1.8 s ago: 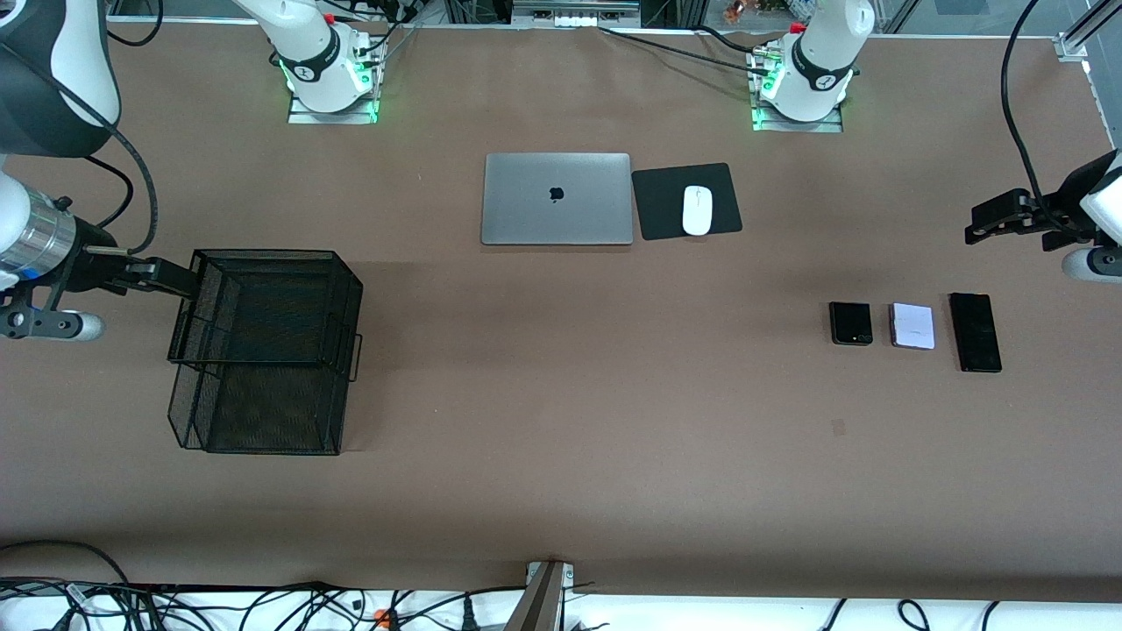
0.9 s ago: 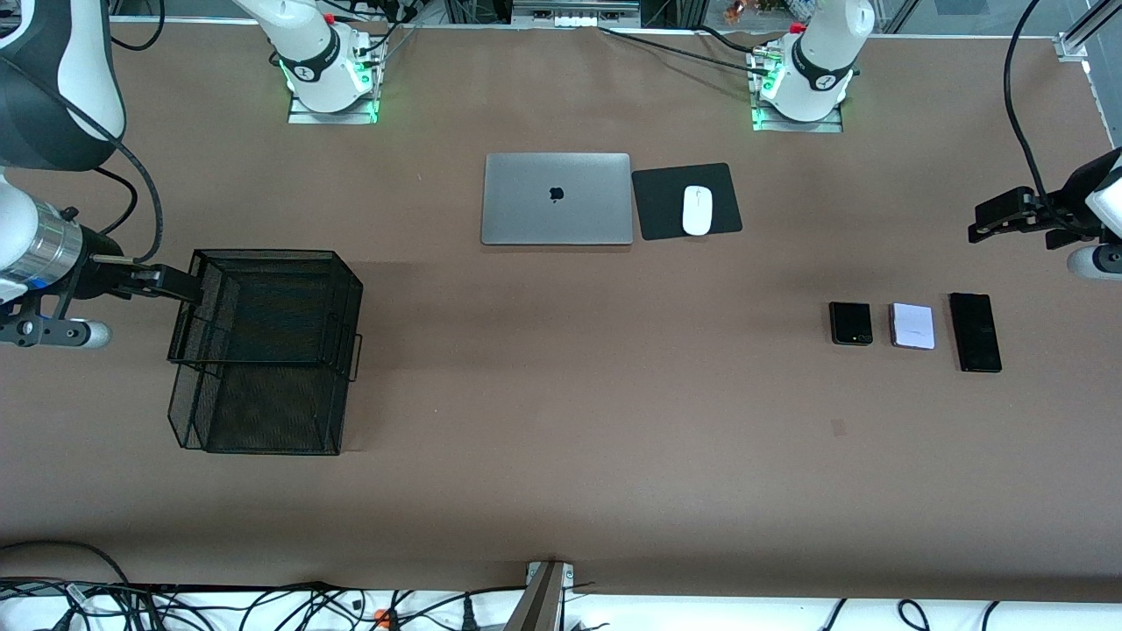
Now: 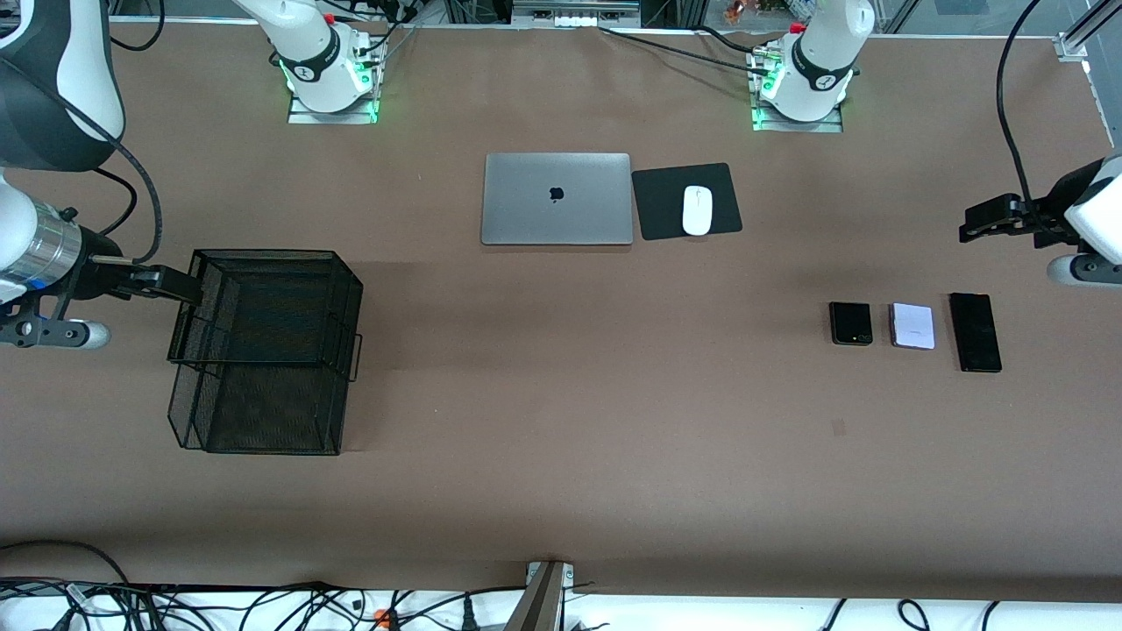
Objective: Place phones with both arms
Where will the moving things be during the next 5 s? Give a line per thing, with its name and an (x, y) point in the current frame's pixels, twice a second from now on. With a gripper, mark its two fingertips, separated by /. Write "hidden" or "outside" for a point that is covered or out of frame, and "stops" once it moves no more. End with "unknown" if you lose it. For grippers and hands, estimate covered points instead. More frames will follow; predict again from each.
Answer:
small black folded phone: (850, 323) (850, 323) (850, 323) (850, 323) (850, 323) (850, 323) (850, 323) (847, 326) (818, 339) hidden hidden
robot's left gripper: (963, 235)/(1032, 240) (943, 268)/(1006, 274) (894, 299)/(947, 305) (858, 318)/(906, 324) (841, 324)/(887, 327) (834, 327)/(878, 328) (829, 330)/(868, 329) (830, 333)/(866, 330) (802, 347)/(840, 342) (674, 345)/(713, 338) (555, 330)/(593, 326)

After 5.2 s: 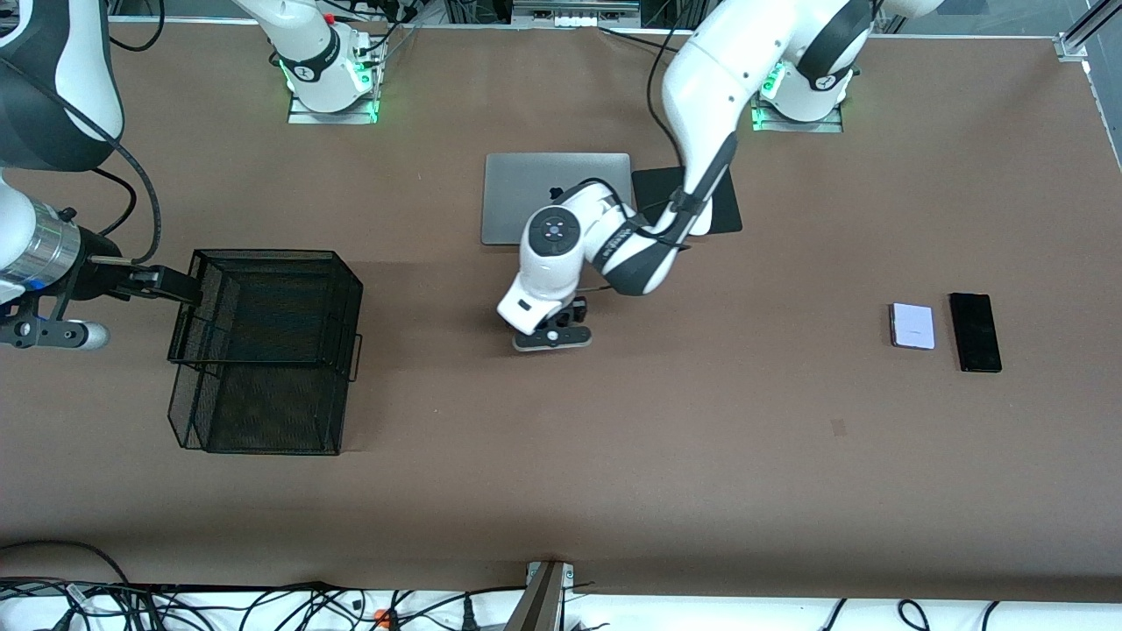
robot's left gripper: (524, 328)/(562, 325) (497, 328)/(534, 326) (498, 337)/(543, 333) (572, 354)/(623, 345) (695, 334)/(746, 336) (814, 323)/(866, 332) (880, 318)/(929, 328) (902, 317)/(951, 324) (897, 324)/(944, 331) (894, 329)/(940, 335) (890, 331)/(935, 338)
robot's right gripper: (132, 295)/(196, 301) (132, 295)/(196, 301) (132, 295)/(196, 301) (184, 302)/(246, 305) (356, 319)/(413, 325) (459, 330)/(511, 329) (479, 329)/(527, 319) (486, 330)/(531, 320) (491, 323)/(536, 314) stops

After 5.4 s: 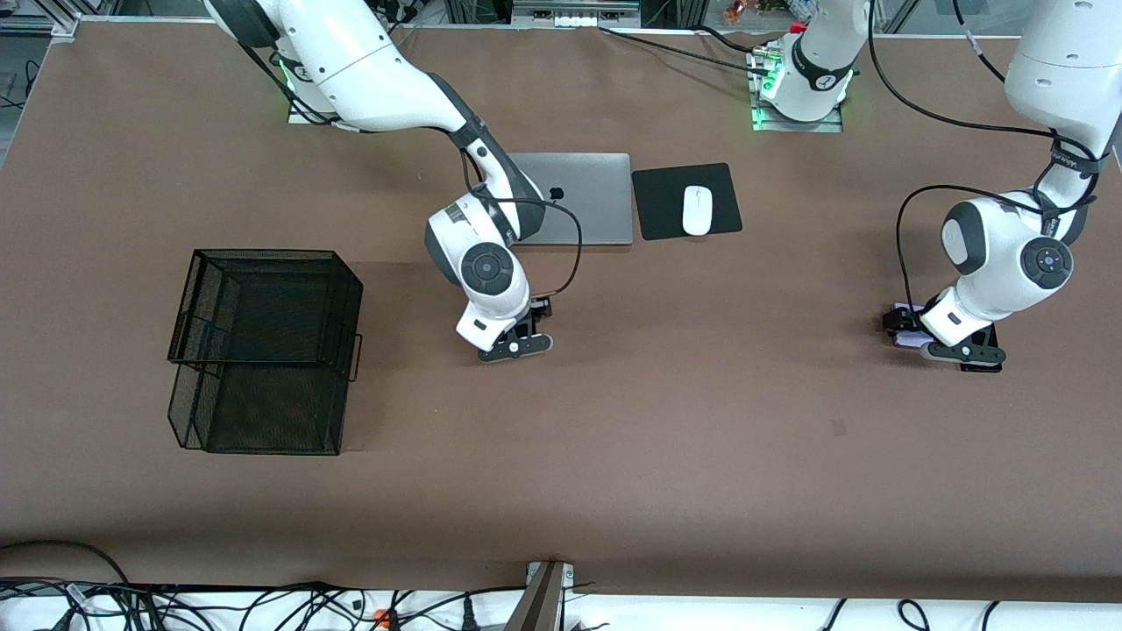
small black folded phone: (519, 324) (440, 329) (312, 328) (234, 321) (227, 315) (227, 313) (237, 315) stops
lilac folded phone: (912, 326) (915, 331) (857, 348) (759, 347) hidden hidden hidden (528, 333) stops
robot's left gripper: (891, 333)/(930, 337) (890, 335)/(929, 339) (839, 357)/(880, 358) (698, 356)/(739, 350) (577, 348)/(618, 342) (516, 339)/(556, 335) (509, 342)/(547, 335) (513, 351)/(557, 340) (592, 365)/(641, 352) (707, 352)/(757, 348) (842, 346)/(895, 354)
robot's right gripper: (497, 326)/(534, 319) (414, 345)/(459, 344) (277, 333)/(329, 334) (200, 322)/(251, 320) (200, 314)/(245, 312) (208, 311)/(251, 310) (196, 317)/(249, 315) (227, 327)/(282, 322) (317, 323)/(374, 314) (460, 327)/(512, 312) (501, 341)/(546, 321)

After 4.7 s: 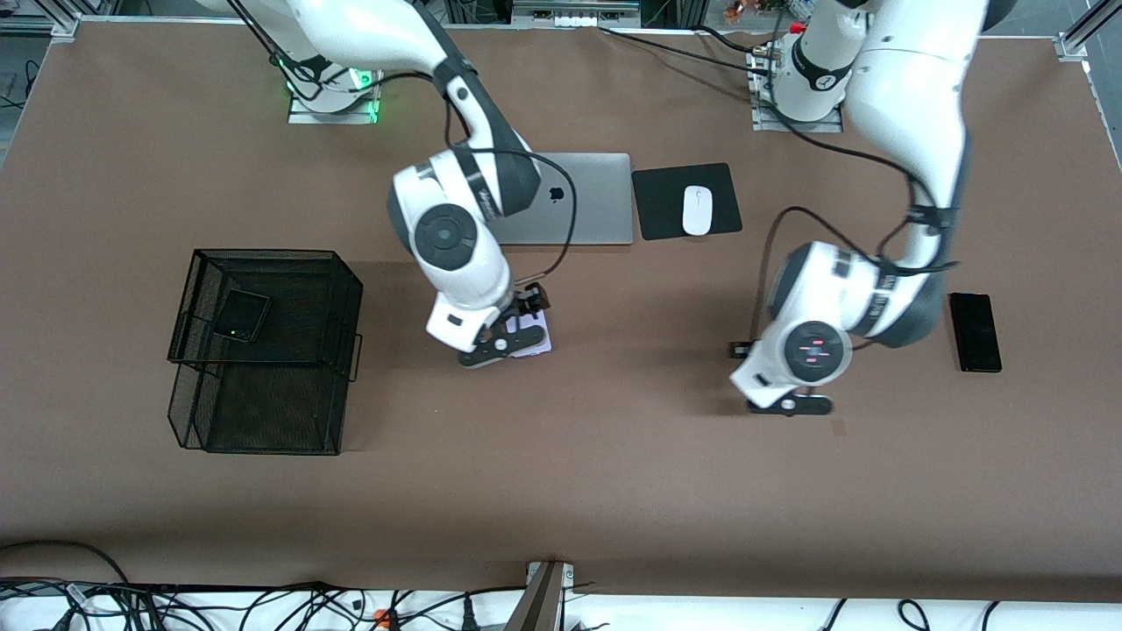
lilac folded phone: (528, 333) (528, 333) (528, 333) (528, 333) (528, 333) (503, 337) (412, 352) (274, 370) (248, 399) (255, 415) (258, 414)
long black smartphone: (975, 331) (975, 331) (975, 331) (975, 331) (975, 331) (975, 331) (975, 331) (976, 336) (957, 347) (904, 358) (787, 358)
robot's left gripper: (747, 350)/(798, 350) (877, 341)/(930, 350) (947, 325)/(998, 332) (957, 316)/(1004, 315) (950, 322)/(995, 320) (948, 324)/(992, 322) (954, 326)/(990, 324) (956, 329)/(991, 326) (959, 337)/(995, 334) (886, 351)/(925, 352) (760, 348)/(800, 347)
robot's right gripper: (483, 333)/(532, 316) (501, 342)/(546, 323) (502, 342)/(545, 325) (502, 341)/(546, 327) (507, 339)/(549, 325) (506, 344)/(544, 333) (393, 358)/(442, 356) (246, 360)/(298, 360) (219, 404)/(267, 404) (238, 409)/(282, 408) (237, 410)/(284, 407)

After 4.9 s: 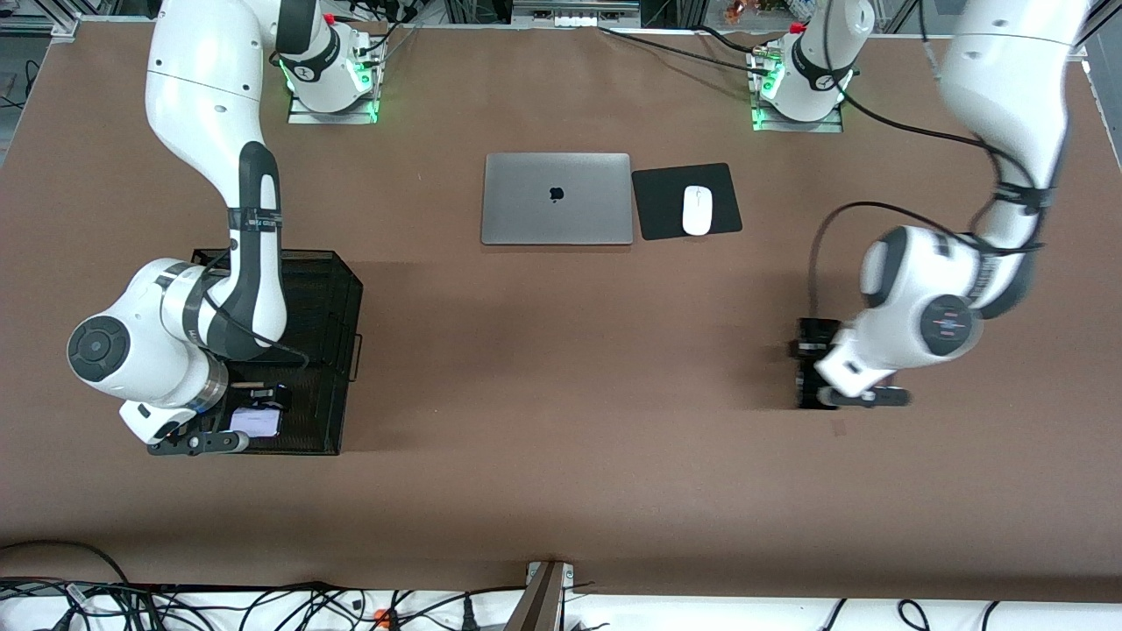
long black smartphone: (819, 363) (678, 340) (609, 342) (540, 344) stops
robot's left gripper: (791, 352)/(831, 352) (653, 328)/(693, 326) (547, 336)/(586, 331) (519, 335)/(555, 332) (511, 333)/(553, 327) (545, 357)/(592, 346) (654, 365)/(705, 353) (804, 380)/(860, 369) (918, 319)/(983, 314) (927, 234)/(997, 234) (918, 202)/(987, 207)
robot's right gripper: (239, 410)/(283, 407) (230, 411)/(281, 408) (229, 417)/(283, 410) (273, 391)/(328, 387) (346, 369)/(401, 369) (362, 362)/(417, 365) (450, 340)/(504, 346) (519, 326)/(568, 326) (515, 333)/(560, 326) stops

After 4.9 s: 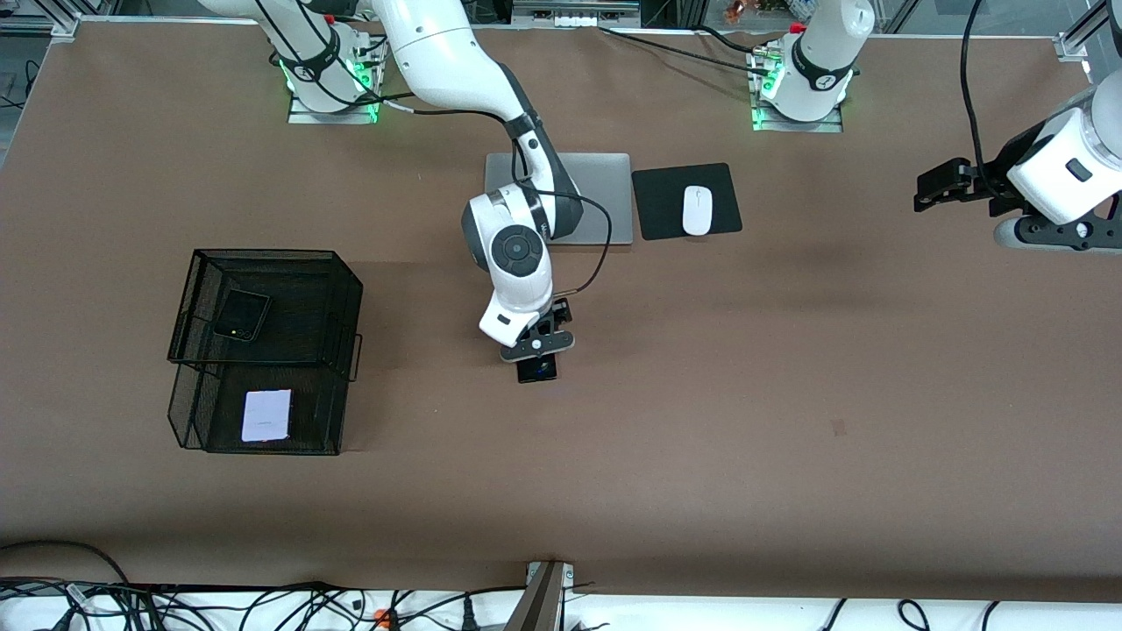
long black smartphone: (535, 344) (529, 345) (425, 337) (321, 330) (277, 315) (281, 308) stops
robot's right gripper: (510, 337)/(553, 327) (512, 340)/(548, 332) (406, 359)/(452, 357) (270, 324)/(319, 322) (264, 299)/(309, 299) (264, 295)/(306, 296) (264, 295)/(312, 297) (238, 309)/(292, 310) (166, 307)/(222, 307) (150, 310)/(202, 308) (132, 289)/(191, 286)

